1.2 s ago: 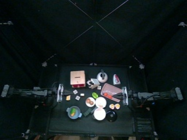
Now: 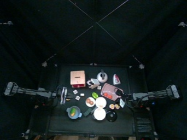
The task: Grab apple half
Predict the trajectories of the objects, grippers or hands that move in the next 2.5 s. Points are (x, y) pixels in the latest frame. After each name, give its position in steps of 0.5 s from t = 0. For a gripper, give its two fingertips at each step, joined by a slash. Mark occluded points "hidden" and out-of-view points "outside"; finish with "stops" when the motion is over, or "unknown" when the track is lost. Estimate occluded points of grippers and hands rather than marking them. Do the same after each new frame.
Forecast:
robot's left gripper: (75, 97)/(75, 97) (74, 100)/(74, 100) (74, 99)/(73, 102) stops
robot's right gripper: (113, 103)/(113, 103) (117, 106)/(117, 106) (113, 108)/(116, 104) (111, 109)/(114, 104) (109, 109)/(112, 104) (110, 109)/(112, 104)

